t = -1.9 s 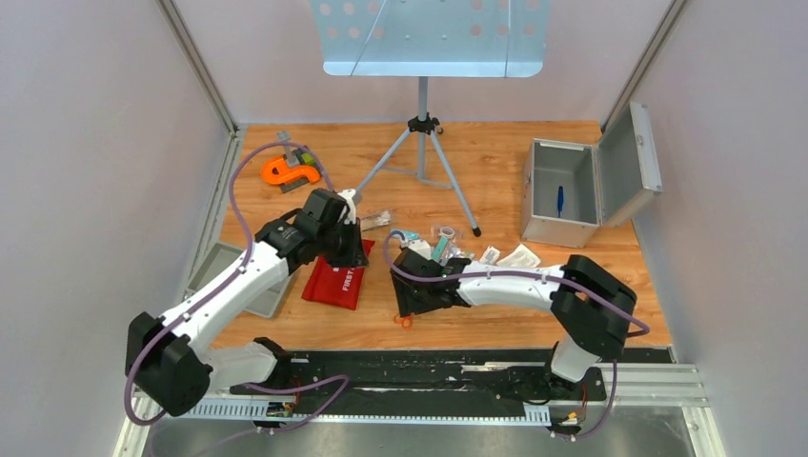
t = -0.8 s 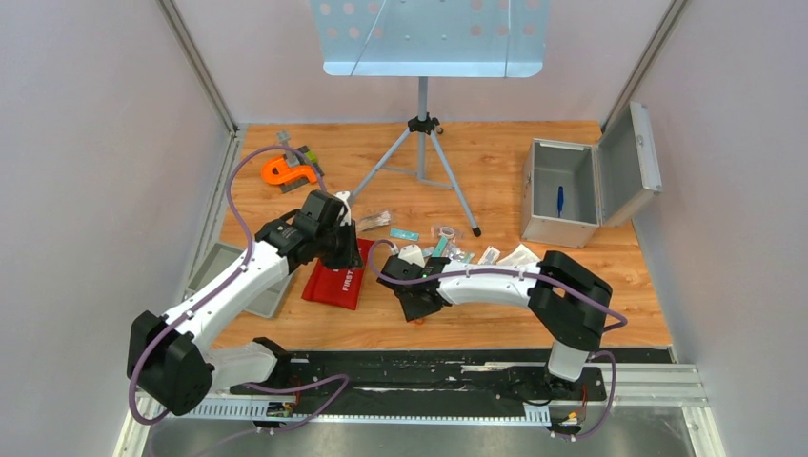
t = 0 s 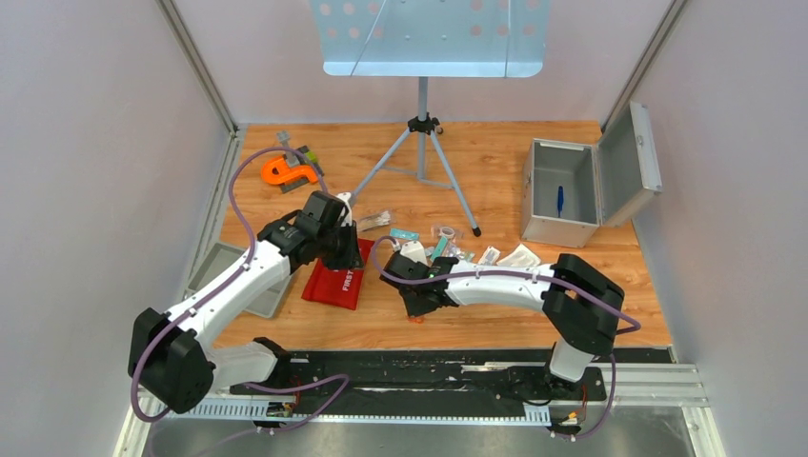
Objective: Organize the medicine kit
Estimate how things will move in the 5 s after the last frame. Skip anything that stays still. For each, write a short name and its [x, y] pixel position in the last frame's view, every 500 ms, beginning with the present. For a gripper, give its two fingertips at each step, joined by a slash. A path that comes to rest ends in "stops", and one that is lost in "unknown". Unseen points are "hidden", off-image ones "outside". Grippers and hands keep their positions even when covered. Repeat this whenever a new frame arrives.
small orange scissors: [415, 317] [417, 315] [419, 314] [420, 312] [422, 312] [425, 309] [426, 310] [428, 311] [431, 310] [443, 295] [478, 251]
robot's right gripper: [416, 309]/[417, 309] [405, 314]/[428, 307] [406, 313]/[423, 307] [409, 311]/[422, 306] [414, 311]/[428, 306] [424, 305]/[441, 299] [419, 302]/[429, 299] [424, 301]/[425, 300] [424, 299]/[425, 298] [437, 284]/[438, 284] [526, 208]/[527, 209]

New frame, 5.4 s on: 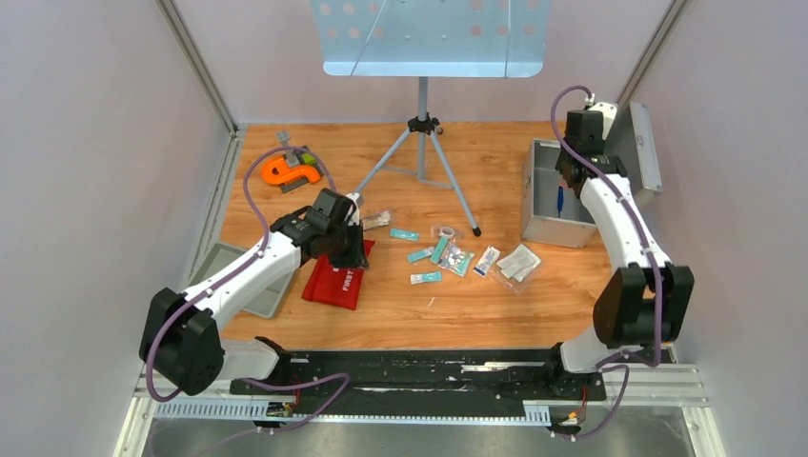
clear packet with teal header: [452, 256] [452, 256] [452, 257] [453, 259] [453, 255] [495, 207] [547, 202] [563, 202] hidden [563, 202] [563, 202]
robot's left gripper: [366, 266]/[367, 266] [365, 266]/[366, 265] [364, 264]/[366, 264] [364, 263]/[365, 263] [363, 263]/[364, 263] [363, 263]/[364, 263] [363, 263]/[364, 263] [361, 262]/[362, 262] [353, 254]/[355, 254] [347, 251]/[349, 251] [344, 253]/[346, 253]
robot's right gripper: [574, 165]/[576, 165] [546, 158]/[561, 161] [458, 256]/[480, 245] [448, 269]/[469, 253] [454, 259]/[465, 250] [480, 226]/[495, 219] [555, 183]/[574, 187] [557, 174]/[588, 184] [460, 214]/[487, 211] [433, 230]/[459, 227] [430, 217]/[456, 214]

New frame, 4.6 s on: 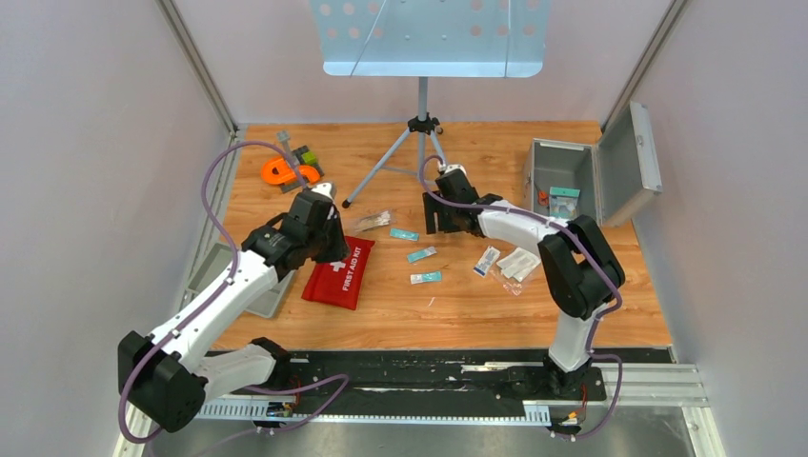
tape roll in clear wrapper: hidden [446, 226] hidden hidden hidden hidden [433, 238] [433, 237] hidden hidden hidden
robot's right gripper: [431, 226]/[457, 223] [429, 216]/[455, 214] [427, 232]/[452, 228] [430, 233]/[451, 230] [426, 241]/[448, 235] [424, 246]/[448, 239] [421, 235]/[443, 232] [431, 234]/[439, 233] [475, 190]/[483, 190] [562, 177]/[570, 180] [563, 185]/[589, 196]

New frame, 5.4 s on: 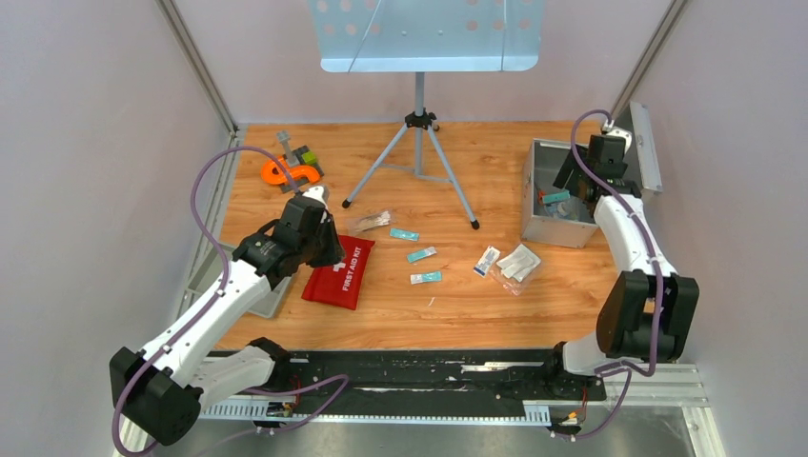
red first aid pouch: [338, 270] [338, 270] [338, 270] [338, 270] [341, 269] [350, 264] [443, 224] [533, 194] [564, 168] [563, 181] [560, 191]
robot's left gripper: [341, 253]/[343, 253] [341, 254]/[343, 254] [317, 232]/[320, 231] [310, 243]/[314, 242] [306, 244]/[310, 242] [306, 244]/[310, 242] [309, 242]/[314, 241] [314, 240]/[319, 238] stops
robot's right gripper: [564, 180]/[591, 192] [552, 163]/[578, 173] [402, 260]/[421, 261] [361, 263]/[378, 266] [350, 266]/[358, 268] [364, 262]/[365, 262] [464, 221]/[465, 221] [552, 193]/[554, 193] [583, 159]/[585, 159] [571, 178]/[573, 178] [559, 188]/[574, 187]

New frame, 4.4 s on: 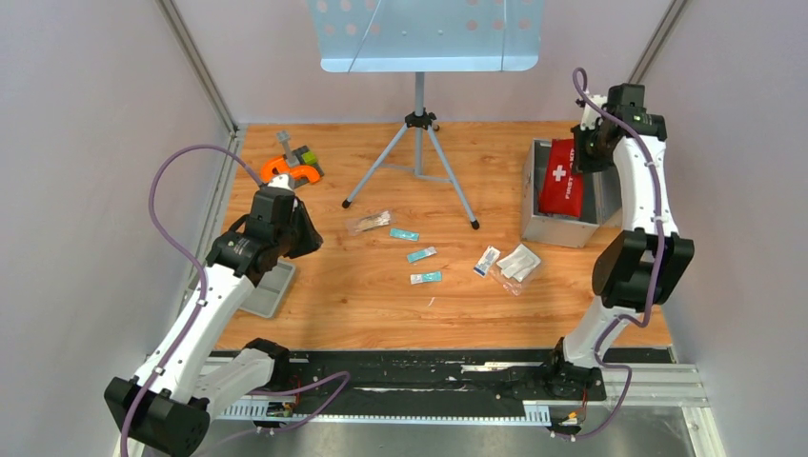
red first aid pouch: [563, 179] [560, 189] [558, 197] [558, 197] [558, 197] hidden hidden [558, 197] stops
grey divided tray: [244, 279] [244, 279] [244, 279] [244, 279] [244, 279] [244, 279] [246, 273] [267, 272] [300, 274] [314, 275] [314, 275]
robot's left gripper: [315, 240]/[320, 239] [315, 240]/[320, 239] [315, 242]/[320, 240] [315, 242]/[320, 240] [312, 244]/[318, 242] [270, 263]/[287, 249] [282, 263]/[283, 262] [305, 272]/[305, 272] [347, 290]/[357, 281] [334, 264]/[349, 251] [252, 241]/[267, 225]
robot's right gripper: [576, 173]/[578, 173] [558, 187]/[571, 186] [565, 168]/[583, 166] [555, 195]/[577, 199] [525, 201]/[545, 205] [523, 209]/[543, 213] [525, 208]/[545, 212] [521, 209]/[541, 213] [521, 209]/[540, 213] [496, 217]/[515, 218] [385, 282]/[402, 273]

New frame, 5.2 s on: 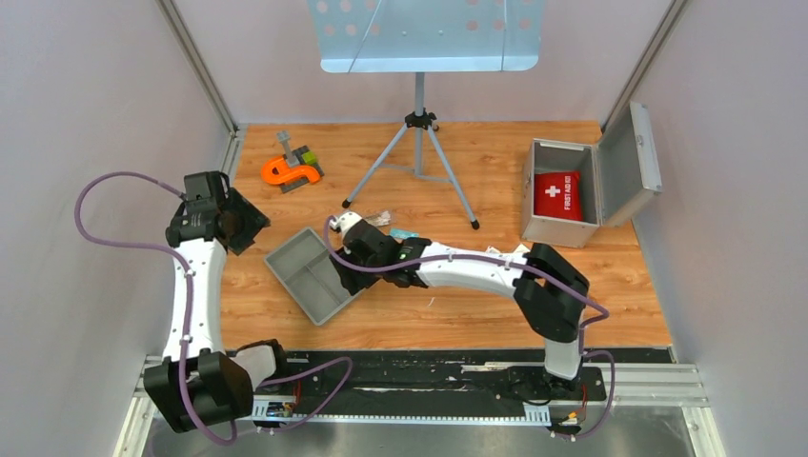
grey divided tray: [314, 275] [314, 275] [317, 277] [344, 271] [412, 253] [509, 221] [561, 182] [570, 168] [560, 170] [565, 169] [565, 175]
robot's left gripper: [252, 240]/[266, 223] [235, 234]/[250, 216] [237, 237]/[252, 219] [239, 237]/[254, 219] [240, 234]/[254, 216] [242, 232]/[256, 214] [248, 232]/[261, 214] stops
robot's right gripper: [345, 282]/[362, 270] [323, 284]/[336, 273] [323, 289]/[324, 288] [346, 273]/[347, 272] [430, 270]/[431, 269] [521, 232]/[522, 232] [567, 195]/[568, 195] [570, 181]/[571, 181] [563, 184]/[564, 184] [565, 182]/[566, 182] [562, 192]/[563, 192]

